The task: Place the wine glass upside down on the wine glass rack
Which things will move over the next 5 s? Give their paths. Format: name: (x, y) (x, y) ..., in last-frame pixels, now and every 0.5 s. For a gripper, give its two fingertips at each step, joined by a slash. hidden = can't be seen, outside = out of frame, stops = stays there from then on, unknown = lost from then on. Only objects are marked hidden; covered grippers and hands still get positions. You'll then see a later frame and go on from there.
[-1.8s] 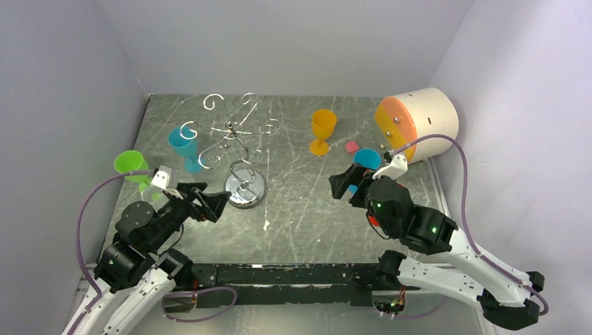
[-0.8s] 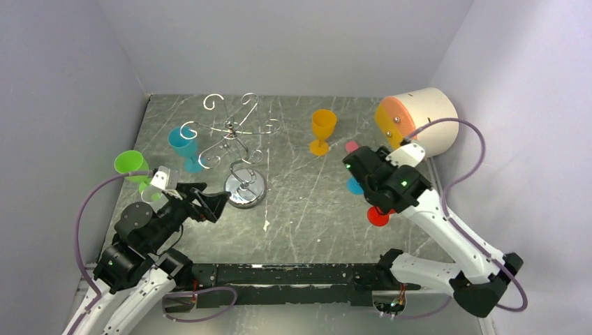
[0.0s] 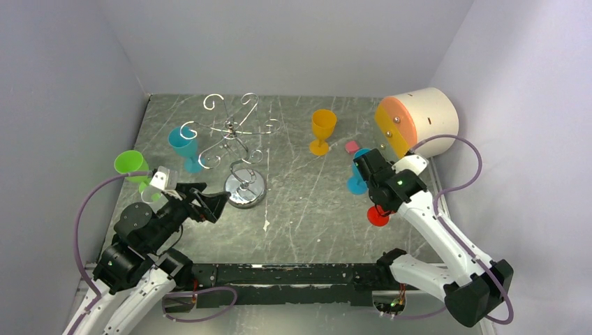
red wine glass: (385, 202) (381, 201) (371, 198) (334, 191) (305, 195) (295, 195) (288, 196) (282, 203) (279, 202) (263, 193) (255, 190)
robot's left gripper: (207, 184)/(230, 192) (207, 184)/(229, 193) (208, 183)/(230, 194) (217, 185)/(235, 208) (236, 201)/(243, 234) (248, 210)/(248, 238) (251, 213)/(250, 239) (252, 218)/(251, 235) (252, 231)/(252, 232) (249, 225)/(249, 225) (247, 220)/(247, 220)
robot's right gripper: (382, 185)/(388, 191) (383, 188)/(384, 188) (376, 182)/(376, 182) (344, 178)/(344, 178) (318, 183)/(318, 183) (309, 181)/(310, 181) (303, 177)/(303, 177) (293, 183)/(293, 183) (295, 181)/(297, 180) (309, 184)/(316, 176) (307, 191)/(312, 183)

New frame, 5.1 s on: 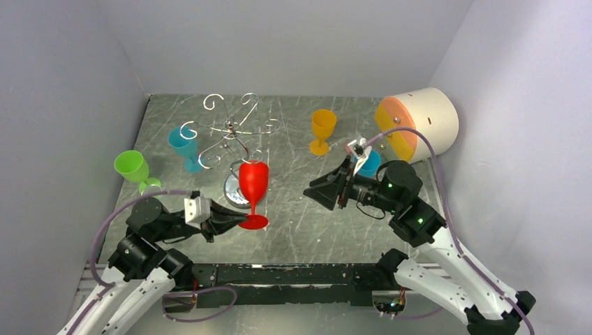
red wine glass: (253, 190) (253, 192) (249, 195) (249, 198) (252, 199) (266, 201) (283, 183) (283, 163) (271, 151) (260, 152) (254, 154)
robot's left gripper: (248, 217)/(248, 217) (251, 213)/(251, 213) (250, 214)/(250, 214) (251, 215)/(251, 216) (250, 217)/(251, 217) (244, 198)/(252, 224) (231, 188)/(245, 212) stops
robot's right gripper: (304, 190)/(309, 182) (279, 208)/(283, 200) (262, 226)/(267, 218) (261, 222)/(267, 212) (257, 220)/(257, 219) (264, 215)/(264, 215) (284, 185)/(284, 185) (287, 159)/(287, 160) (278, 146)/(279, 146) (264, 144)/(264, 144) (257, 145)/(257, 145)

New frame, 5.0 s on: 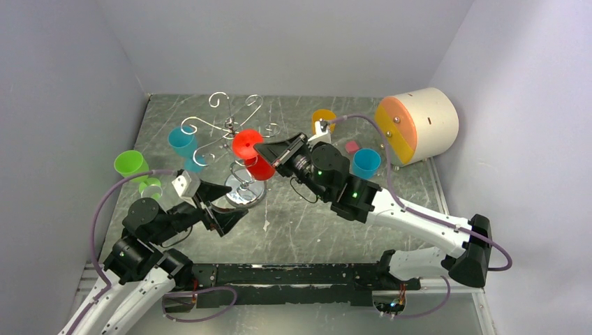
red wine glass: (253, 155) (249, 160) (244, 160) (242, 160) (238, 158) (240, 160) (240, 160) (239, 161) (236, 162) (234, 165) (236, 169)
robot's left gripper: (232, 189)/(247, 209) (232, 189)/(247, 209) (232, 190)/(246, 205) (220, 181)/(226, 183) (224, 178)/(229, 180) (222, 178)/(227, 178) (215, 172)/(221, 172) (219, 167)/(223, 167) (225, 165)/(228, 165) (224, 165)/(226, 166) (220, 173)/(222, 173)
robot's right gripper: (257, 145)/(257, 145) (252, 150)/(252, 150) (248, 149)/(248, 149) (247, 149)/(248, 149) (243, 146)/(244, 147) (246, 148)/(246, 148) (246, 148)/(246, 148) (244, 150)/(244, 150) (239, 151)/(239, 151) (242, 155)/(242, 155) (242, 157)/(242, 157)

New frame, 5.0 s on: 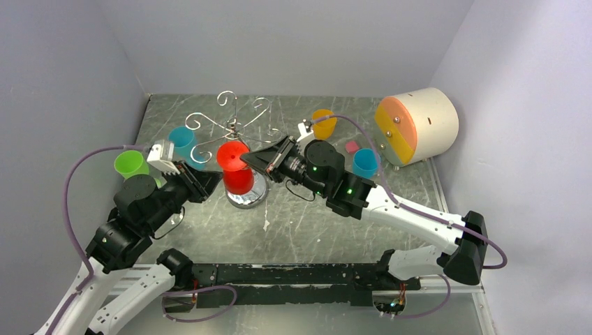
red wine glass: (236, 168) (240, 172) (247, 174) stops
robot's left gripper: (220, 173)/(223, 173) (218, 173)/(221, 173) (218, 172)/(221, 172) (214, 174)/(225, 173) (196, 184)/(217, 183) (165, 189)/(189, 179) (161, 197)/(170, 187) (153, 201)/(162, 189) (151, 203)/(160, 191) (152, 201)/(162, 190) (142, 189)/(155, 172)
robot's right gripper: (242, 157)/(242, 157) (247, 160)/(247, 160) (255, 162)/(255, 162) (258, 161)/(260, 165) (274, 170)/(286, 181) (301, 173)/(321, 184) (306, 176)/(328, 186) (312, 176)/(333, 186) stops

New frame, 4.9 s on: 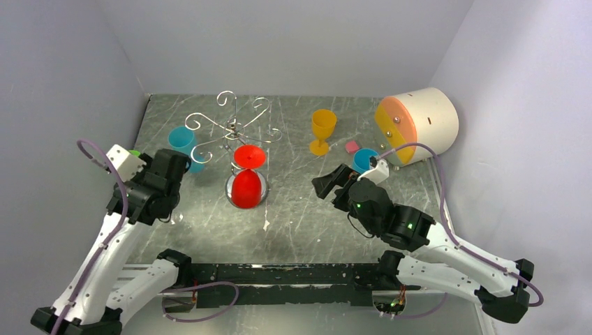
clear wine glass: (158, 202) (158, 202) (158, 202) (161, 201) (156, 192) (142, 178) (140, 166) (154, 161) (168, 156) (176, 157) (187, 158)
robot's left gripper: (143, 189)/(156, 173) (135, 196)/(147, 176) (143, 213)/(154, 196) (149, 208)/(153, 201) (144, 204)/(144, 203) (123, 195)/(123, 194) (109, 179)/(110, 178) (132, 170)/(132, 170) (140, 168)/(141, 168) (137, 175)/(153, 168) (128, 195)/(145, 189)
robot's right gripper: (315, 179)/(336, 189) (319, 178)/(340, 189) (318, 180)/(340, 190) (323, 177)/(347, 185) (315, 175)/(339, 173) (291, 156)/(315, 150) (264, 137)/(278, 129) (215, 121)/(225, 114) (214, 123)/(217, 120) (222, 120)/(223, 120) (218, 127)/(219, 126)

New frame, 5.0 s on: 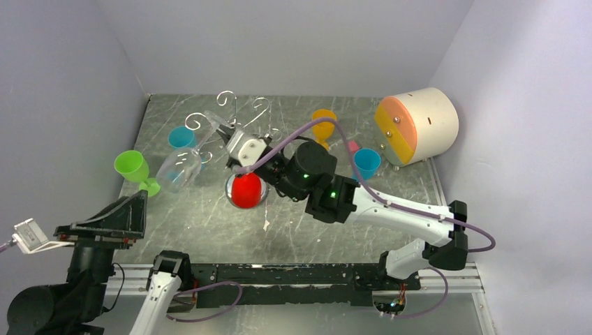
clear wine glass: (188, 158) (196, 174) (204, 191) (210, 202) (211, 204) (211, 206) (213, 200) (215, 183) (216, 168) (209, 161) (202, 161)
robot's left gripper: (128, 195)/(145, 189) (134, 200)/(152, 200) (175, 178)/(188, 176) (197, 187)/(203, 186) (195, 191)/(205, 188) (206, 193)/(207, 193) (207, 189)/(207, 189) (212, 170)/(213, 169) (214, 151)/(214, 150) (209, 141)/(210, 141) (202, 140)/(203, 140)
robot's right gripper: (218, 127)/(218, 126) (201, 174)/(201, 173) (204, 196)/(204, 195) (207, 203)/(207, 203) (214, 201)/(214, 201) (213, 207)/(213, 207) (229, 224)/(231, 207) (256, 223)/(270, 195) (259, 232)/(278, 194) (263, 233)/(281, 195) (264, 234)/(282, 196)

